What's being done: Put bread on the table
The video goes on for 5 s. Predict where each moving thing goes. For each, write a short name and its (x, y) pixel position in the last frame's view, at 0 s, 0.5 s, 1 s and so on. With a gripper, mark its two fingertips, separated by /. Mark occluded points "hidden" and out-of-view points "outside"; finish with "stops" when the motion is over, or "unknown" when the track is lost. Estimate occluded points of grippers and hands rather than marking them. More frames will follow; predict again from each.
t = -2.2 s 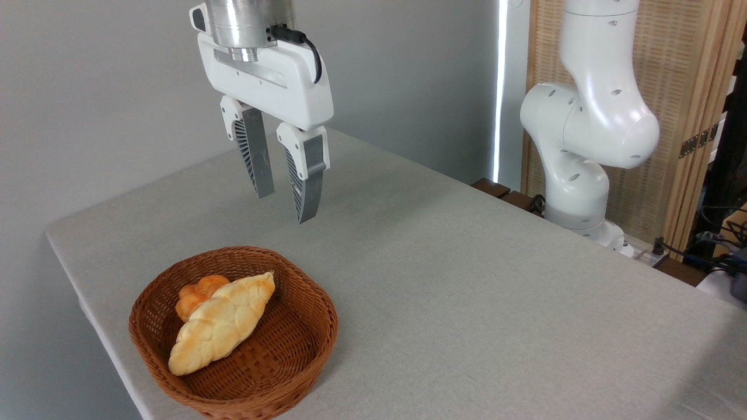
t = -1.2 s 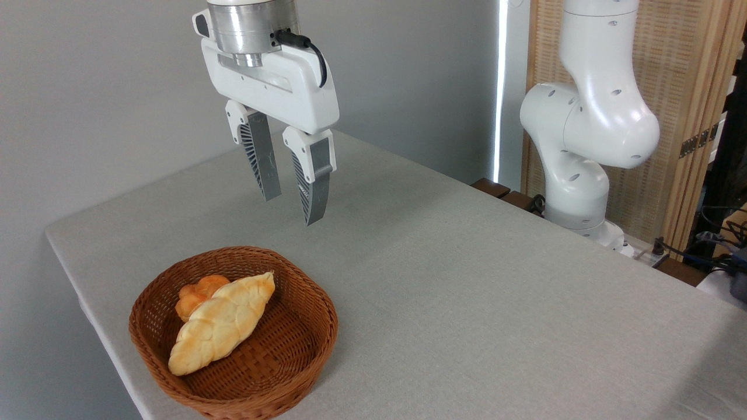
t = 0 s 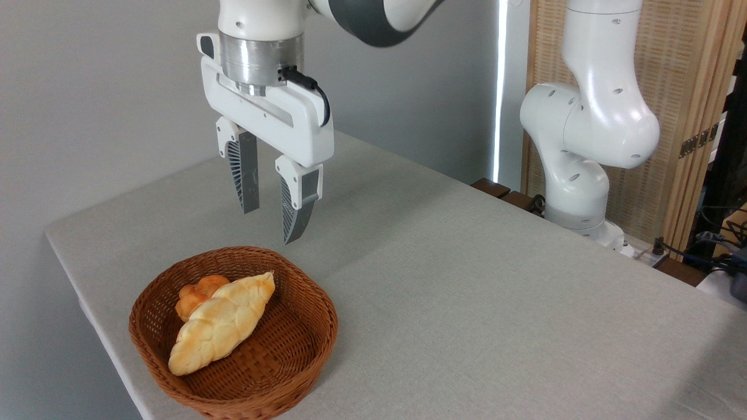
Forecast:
white gripper with gray fingers: (245, 213)/(286, 244) (224, 228)/(266, 265) (219, 256)/(265, 290) (218, 276)/(264, 310) (218, 293)/(263, 328) (215, 293)/(260, 328) (212, 293)/(257, 328) (211, 294)/(256, 329) (212, 296)/(254, 328) (216, 298)/(249, 322) (218, 299)/(247, 320)

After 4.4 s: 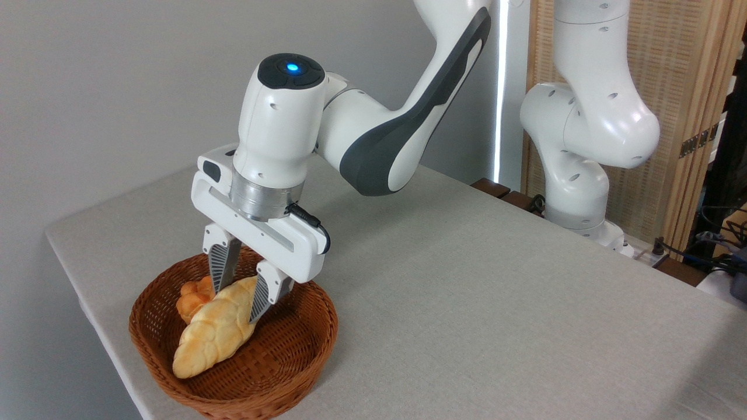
long pale braided bread: (219, 325) (218, 326) (217, 327) (217, 324) (245, 290) (279, 250) (309, 225) (330, 225) (343, 219) (348, 211) (352, 215)
white gripper with gray fingers: (216, 297)/(250, 322) (218, 299)/(247, 320) (220, 300)/(245, 319) (219, 294)/(242, 313) (246, 261)/(268, 280) (280, 221)/(300, 240) (308, 198)/(327, 217) (328, 201)/(347, 219) (333, 194)/(349, 209) (335, 197)/(350, 211) (328, 192)/(349, 212)

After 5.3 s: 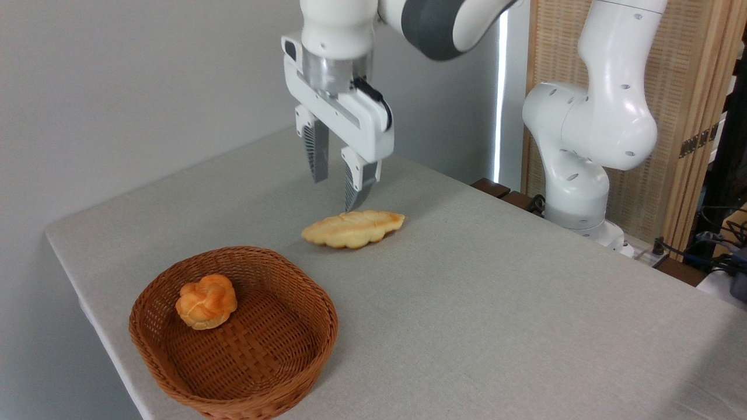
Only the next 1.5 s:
white gripper with gray fingers: (316, 183)/(347, 211) (293, 175)/(329, 203) (279, 186)/(317, 212) (268, 195)/(307, 219)

